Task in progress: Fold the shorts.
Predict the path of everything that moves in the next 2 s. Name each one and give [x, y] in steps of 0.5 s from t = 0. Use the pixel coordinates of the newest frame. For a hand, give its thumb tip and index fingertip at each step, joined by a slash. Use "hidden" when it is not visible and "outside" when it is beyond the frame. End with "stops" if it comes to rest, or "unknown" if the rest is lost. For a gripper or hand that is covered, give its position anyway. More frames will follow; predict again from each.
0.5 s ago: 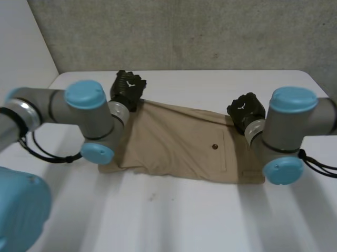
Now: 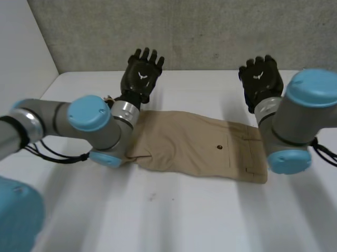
tan shorts: [190, 145] [190, 145] [208, 149] [199, 154] [187, 156]
left robot hand: [149, 91]/[162, 59] [124, 152]/[132, 120] [109, 156]/[118, 114] [105, 135]/[111, 84] [144, 144]/[150, 96]
right robot hand: [249, 100]/[241, 72] [255, 171]/[247, 140] [285, 155]/[277, 135] [207, 160]/[197, 149] [181, 164]/[169, 137]

